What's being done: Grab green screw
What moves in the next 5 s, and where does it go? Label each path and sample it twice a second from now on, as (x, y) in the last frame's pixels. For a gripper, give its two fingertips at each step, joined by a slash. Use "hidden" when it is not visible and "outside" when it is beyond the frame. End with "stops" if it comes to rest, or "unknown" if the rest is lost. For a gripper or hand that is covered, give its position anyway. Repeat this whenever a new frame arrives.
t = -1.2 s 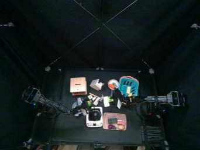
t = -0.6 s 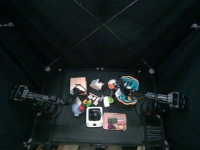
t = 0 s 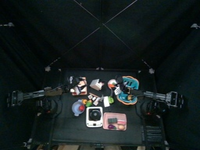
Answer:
left gripper: (84, 80)/(87, 85) (87, 76)/(88, 82) (87, 82)/(87, 88) (85, 85)/(86, 91) stops
right gripper: (111, 88)/(112, 84) (113, 86)/(113, 82) (112, 86)/(111, 83) (113, 87)/(110, 84) stops

